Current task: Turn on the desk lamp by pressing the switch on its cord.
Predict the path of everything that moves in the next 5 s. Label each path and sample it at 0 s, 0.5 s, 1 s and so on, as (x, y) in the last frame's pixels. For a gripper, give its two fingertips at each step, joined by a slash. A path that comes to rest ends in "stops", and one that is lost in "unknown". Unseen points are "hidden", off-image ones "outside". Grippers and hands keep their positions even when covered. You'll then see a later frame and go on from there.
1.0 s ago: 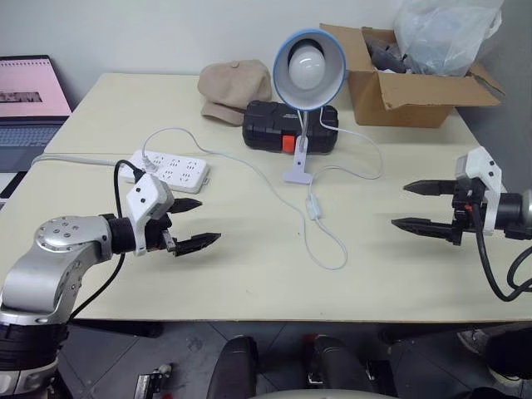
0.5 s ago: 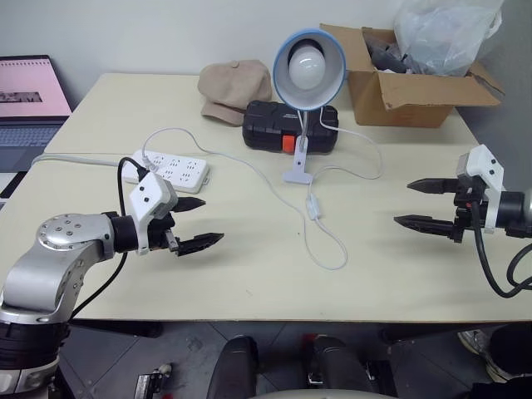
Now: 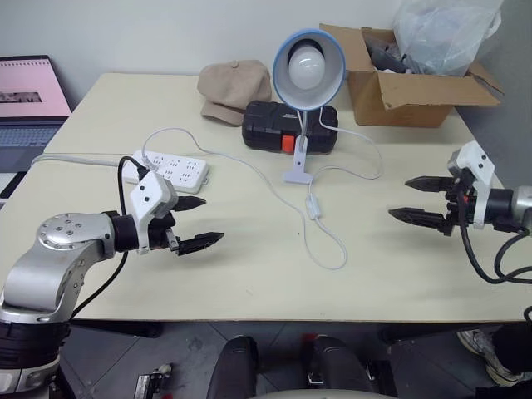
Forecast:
white inline cord switch: (313, 207) (313, 207) (313, 207) (312, 207) (308, 208) (313, 196) (318, 180) (306, 181) (308, 179) stops
left gripper: (207, 201)/(224, 234) (228, 207)/(242, 242) (231, 219)/(244, 256) (230, 223)/(244, 260) (230, 224)/(244, 260) (241, 210)/(256, 243) (258, 188)/(277, 214) (294, 182)/(311, 198) (298, 180)/(313, 191) stops
right gripper: (404, 183)/(387, 211) (334, 189)/(328, 195) (311, 194)/(305, 195) (311, 195)/(297, 197) (305, 198)/(298, 199) (307, 185)/(304, 185) (313, 167)/(310, 165) (299, 169)/(297, 167) (300, 165)/(298, 164) (300, 165)/(297, 163) (297, 163)/(294, 161)

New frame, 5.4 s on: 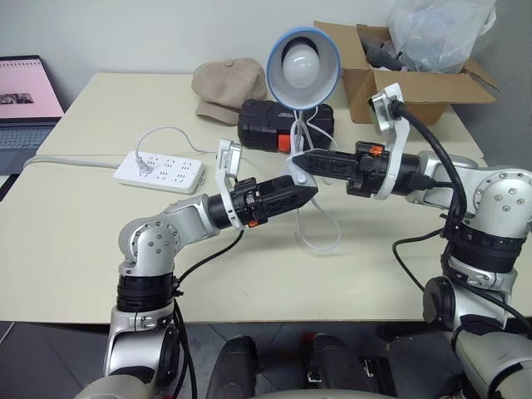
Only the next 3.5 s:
white inline cord switch: (303, 175) (304, 178) (304, 180) (305, 181) (302, 180) (313, 198) (297, 203) (297, 203)
left gripper: (300, 178)/(318, 190) (303, 179)/(317, 186) (306, 182)/(316, 186) (312, 187)/(316, 188) (291, 206)/(299, 224) (262, 214)/(274, 250) (251, 205)/(267, 240) (212, 209)/(229, 244)
right gripper: (294, 161)/(292, 160) (296, 163)/(293, 162) (296, 165)/(293, 164) (294, 165)/(292, 164) (292, 165)/(289, 164) (308, 185)/(305, 185) (310, 195)/(303, 189) (355, 194)/(343, 227)

